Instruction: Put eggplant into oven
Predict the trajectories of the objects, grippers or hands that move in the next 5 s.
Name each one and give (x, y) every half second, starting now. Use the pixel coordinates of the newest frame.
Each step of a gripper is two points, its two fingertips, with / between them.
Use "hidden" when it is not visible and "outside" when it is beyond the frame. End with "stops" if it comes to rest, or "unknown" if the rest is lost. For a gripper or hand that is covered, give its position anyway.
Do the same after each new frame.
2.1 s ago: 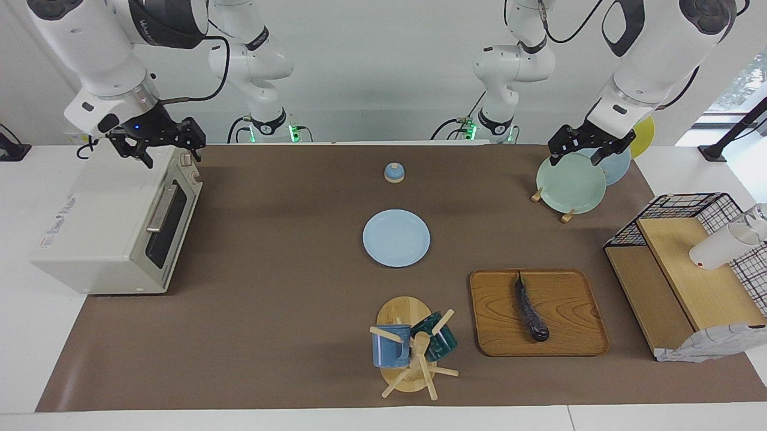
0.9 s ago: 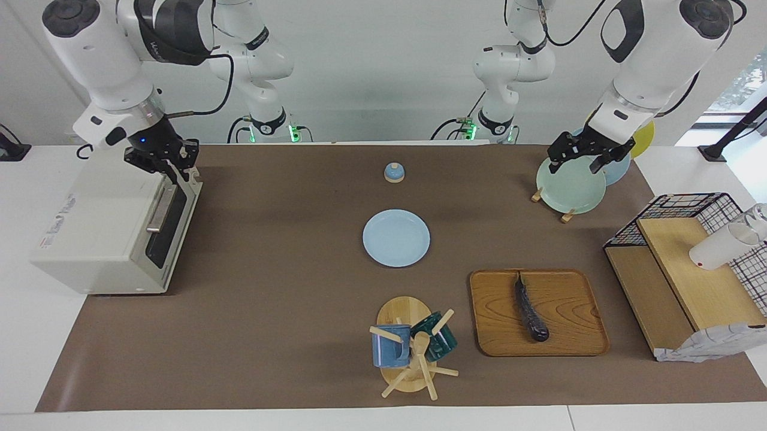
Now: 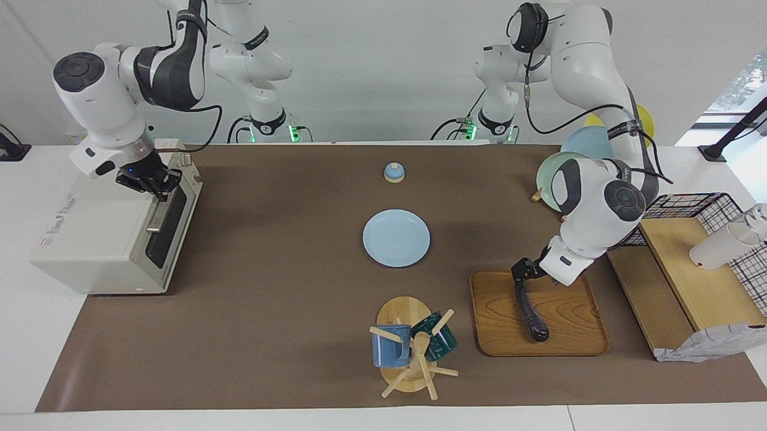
dark purple eggplant: (531, 312) (531, 312) (529, 314) (526, 305) (497, 269) (426, 233) (395, 226) (393, 232) stops
oven door with glass window: (169, 223) (169, 223) (176, 227) (191, 234) (202, 240) stops
robot's left gripper: (520, 282)/(553, 281) (509, 301)/(543, 300) (503, 303)/(531, 303) (514, 300)/(522, 300) (485, 243)/(494, 242) (410, 220)/(419, 219) (377, 220)/(385, 220) (380, 225)/(392, 224) (427, 227)/(459, 225) (511, 215)/(546, 214) (531, 182)/(568, 180)
robot's right gripper: (163, 199)/(163, 199) (167, 203)/(168, 203) (193, 208)/(193, 208) (226, 224)/(226, 224) (240, 237)/(240, 237) (248, 248)/(248, 248) (266, 245)/(266, 245) (285, 240)/(288, 239) (306, 231)/(310, 230) (369, 217)/(382, 215) (416, 214)/(433, 211)

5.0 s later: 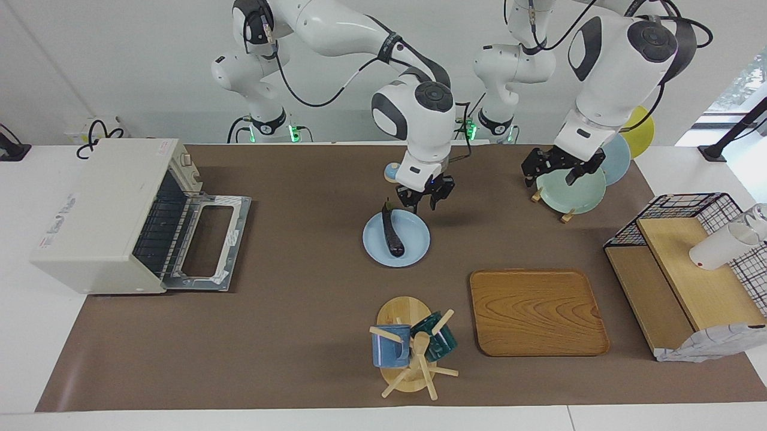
dark purple eggplant: (393, 233) (393, 233) (393, 233) (394, 230) (365, 225) (296, 222) (206, 214) (172, 224) (159, 224) stops
light blue plate: (397, 238) (397, 238) (397, 238) (398, 235) (375, 229) (310, 226) (220, 217) (184, 223) (175, 224) stops
robot's left gripper: (531, 185)/(568, 183) (532, 169)/(569, 168) (536, 168)/(573, 166) (536, 167)/(573, 165) (536, 167)/(573, 165) (539, 167)/(576, 165) stops
robot's right gripper: (415, 213)/(431, 210) (418, 220)/(433, 216) (415, 220)/(429, 216) (414, 220)/(423, 217) (404, 219)/(404, 218) (341, 216)/(342, 216) (255, 205)/(256, 205) (217, 209)/(218, 208) (207, 211)/(208, 210) (199, 212)/(210, 208) (256, 218)/(256, 217)

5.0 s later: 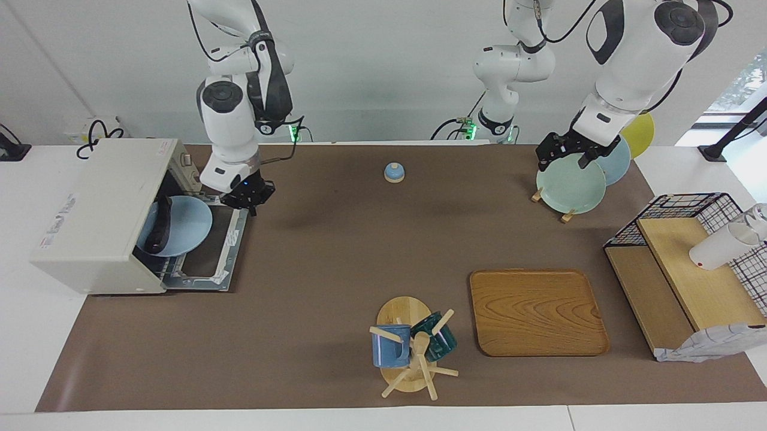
light blue plate: (176, 226) (176, 226) (176, 226) (175, 226) (165, 225) (146, 227) stops
oven door with glass window: (207, 242) (207, 242) (207, 242) (206, 241) (197, 236) (174, 225) stops
robot's right gripper: (249, 214)/(252, 214) (256, 241)/(256, 241) (250, 241)/(251, 241) (245, 242)/(245, 242) (230, 233)/(231, 233) (177, 213)/(178, 212) (171, 188)/(172, 188) (195, 176)/(201, 175) (185, 183)/(217, 176) (177, 181)/(219, 173) (173, 179)/(215, 173)

